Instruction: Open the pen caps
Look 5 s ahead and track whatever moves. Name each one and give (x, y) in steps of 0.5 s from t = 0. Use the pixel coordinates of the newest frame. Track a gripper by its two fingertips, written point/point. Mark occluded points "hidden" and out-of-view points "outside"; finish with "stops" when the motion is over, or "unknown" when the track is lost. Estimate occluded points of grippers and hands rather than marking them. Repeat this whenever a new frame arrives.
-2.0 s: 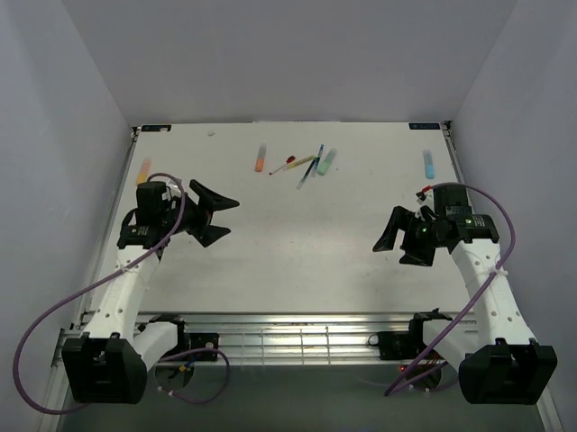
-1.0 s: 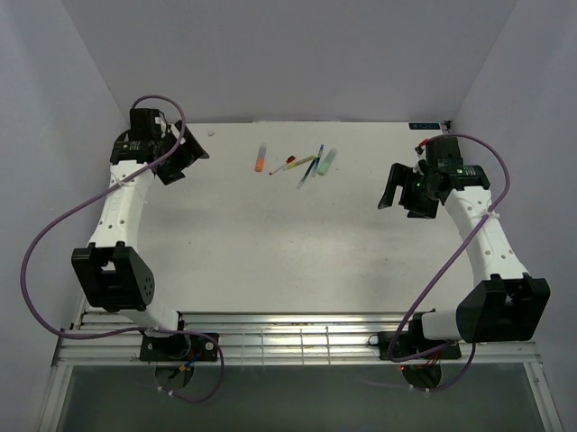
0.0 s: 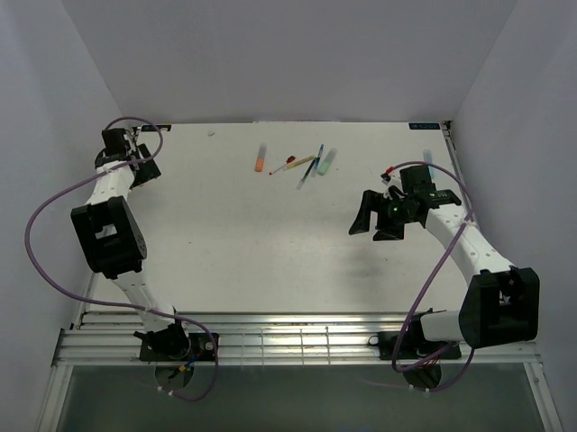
pink and yellow highlighter body: hidden (144, 170) (144, 170) (144, 170) (146, 170) (150, 169) (166, 167) (230, 187) (261, 217) (264, 224) (264, 225)
yellow-orange highlighter cap: hidden (142, 179) (142, 179) (142, 179) (143, 179) (149, 178) (167, 177) (233, 198) (264, 228) (268, 234) (269, 236)
robot's left gripper: (130, 187)/(153, 177) (117, 159)/(139, 156) (129, 156)/(151, 155) (142, 166)/(163, 166) (144, 167)/(156, 167) (150, 167)/(155, 166) (156, 154)/(162, 151) (244, 186)/(248, 182) (257, 211)/(262, 207) (261, 220)/(266, 215) (260, 221)/(265, 216)
robot's right gripper: (350, 232)/(372, 238) (341, 236)/(362, 238) (340, 236)/(362, 239) (341, 236)/(362, 238) (341, 236)/(363, 238) (343, 235)/(366, 238) (337, 237)/(354, 246) (316, 227)/(333, 231) (281, 222)/(299, 221) (270, 226)/(284, 225) (264, 237)/(277, 237)

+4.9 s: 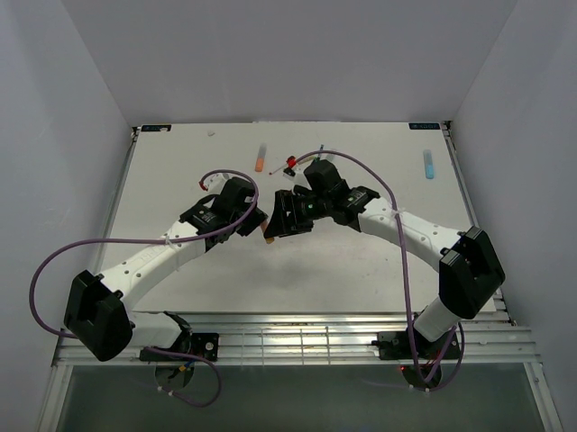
pink and yellow highlighter body: (264, 225) (264, 224) (264, 227) (266, 233) (267, 234) (268, 233) (270, 231) (247, 201) (242, 216) (241, 231) (240, 237)
yellow-orange highlighter cap: (269, 236) (269, 235) (269, 238) (272, 243) (273, 244) (274, 243) (277, 240) (289, 267) (312, 238) (332, 226) (340, 224)
robot's left gripper: (260, 220)/(265, 216) (260, 219)/(264, 214) (255, 224)/(263, 216) (251, 232)/(268, 216) (261, 230)/(268, 223) (264, 225)/(269, 220) (266, 226)/(270, 221) (235, 189)/(239, 184) (243, 215)/(249, 212) (241, 233)/(248, 231) (237, 236)/(243, 235)
robot's right gripper: (264, 235)/(278, 234) (263, 237)/(272, 237) (264, 240)/(268, 241) (269, 246)/(272, 246) (268, 245)/(271, 245) (269, 244)/(272, 244) (274, 243)/(277, 243) (288, 284)/(291, 284) (307, 237)/(311, 238) (334, 221)/(339, 221) (339, 225)/(343, 225)

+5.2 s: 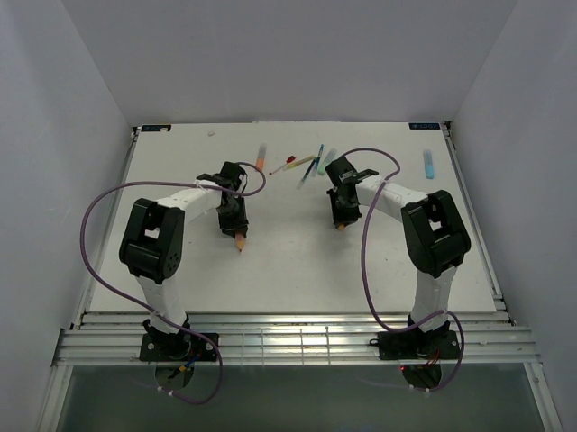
robot's left gripper: (236, 236)/(243, 235) (235, 236)/(243, 235) (233, 236)/(245, 234) (214, 223)/(235, 218) (222, 178)/(249, 169) (243, 160)/(264, 159) (249, 148)/(268, 148) (252, 143)/(270, 144) (253, 144)/(270, 145) (256, 150)/(269, 152) (258, 151)/(264, 151)
robot's right gripper: (338, 226)/(343, 225) (335, 227)/(345, 226) (331, 227)/(346, 225) (329, 221)/(351, 219) (336, 200)/(363, 198) (331, 208)/(357, 206) (336, 217)/(362, 214) (340, 224)/(366, 221) (341, 230)/(368, 227) stops

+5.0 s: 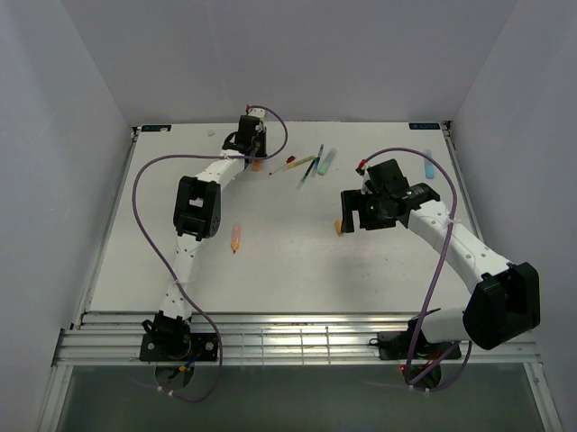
grey and orange highlighter body: (258, 157) (266, 152) (288, 168) (286, 180) (285, 180) (285, 180) (286, 180) (285, 184) (289, 191) stops
orange highlighter cap: (256, 165) (265, 162) (290, 179) (289, 191) (289, 191) (289, 191) (289, 191) (290, 195) (294, 202) stops
robot's left gripper: (258, 151)/(264, 151) (264, 147)/(269, 146) (284, 153)/(290, 150) (281, 172)/(287, 169) (280, 174)/(286, 170) (281, 173)/(286, 168) (281, 173)/(287, 169) (279, 176)/(285, 171) (269, 186)/(294, 170) (279, 193)/(289, 184) (279, 198)/(292, 186)
robot's right gripper: (343, 230)/(369, 227) (335, 225)/(360, 223) (295, 197)/(317, 199) (284, 184)/(304, 189) (288, 193)/(303, 196) (289, 192)/(303, 195) (286, 191)/(296, 193) (283, 196)/(286, 197) (287, 203)/(291, 204) stops

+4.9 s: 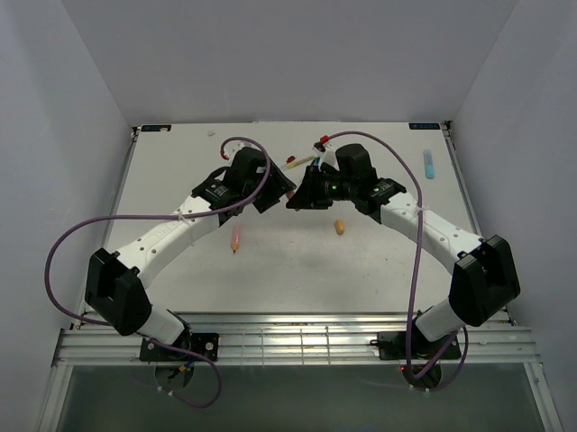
grey and orange highlighter body: (289, 193) (288, 195) (288, 195) (257, 171) (255, 196) (257, 222) (255, 232) (252, 234) (248, 237) stops
orange highlighter cap: (295, 203) (294, 206) (295, 206) (306, 244) (337, 218) (351, 214) (352, 214) (351, 216) (349, 220) stops
robot's left gripper: (278, 198)/(293, 185) (282, 188)/(286, 183) (283, 188)/(288, 183) (254, 166)/(259, 161) (256, 188)/(262, 185) (259, 221)/(266, 220) (253, 227)/(260, 227) (249, 228)/(256, 229) (245, 232)/(252, 232) stops
robot's right gripper: (287, 205)/(291, 205) (286, 208)/(290, 208) (287, 209)/(291, 209) (300, 246)/(304, 246) (327, 219)/(331, 220) (347, 219)/(352, 220) (346, 216)/(351, 217) (345, 218)/(350, 219) (344, 223)/(349, 223) stops

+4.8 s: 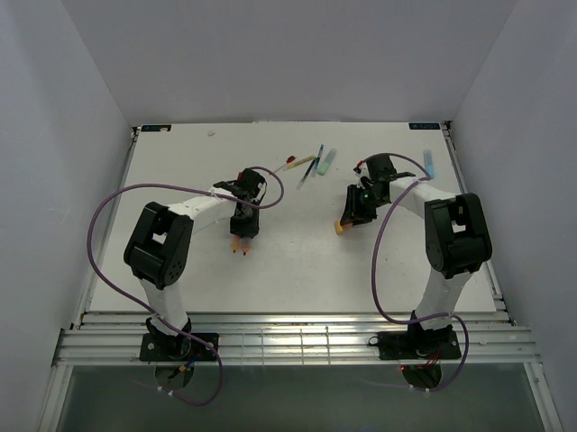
blue highlighter: (428, 164) (428, 164) (428, 164) (428, 164) (428, 164) (428, 164) (427, 164) (425, 164) (390, 145) (347, 193) (327, 208)
robot's left gripper: (243, 235)/(252, 235) (242, 234)/(252, 234) (243, 205)/(258, 204) (246, 162)/(272, 160) (249, 159)/(276, 162) (245, 181)/(270, 187) (248, 187)/(272, 191) (251, 193)/(272, 195) (258, 193)/(277, 189) (285, 193)/(301, 182) (293, 201)/(307, 188)
robot's right gripper: (342, 223)/(347, 224) (340, 223)/(349, 225) (341, 199)/(363, 202) (386, 136)/(411, 144) (415, 147)/(440, 157) (420, 151)/(445, 157) (418, 156)/(433, 159) (421, 158)/(428, 160) (388, 136)/(394, 137) (333, 179)/(339, 180) (314, 199)/(318, 198)

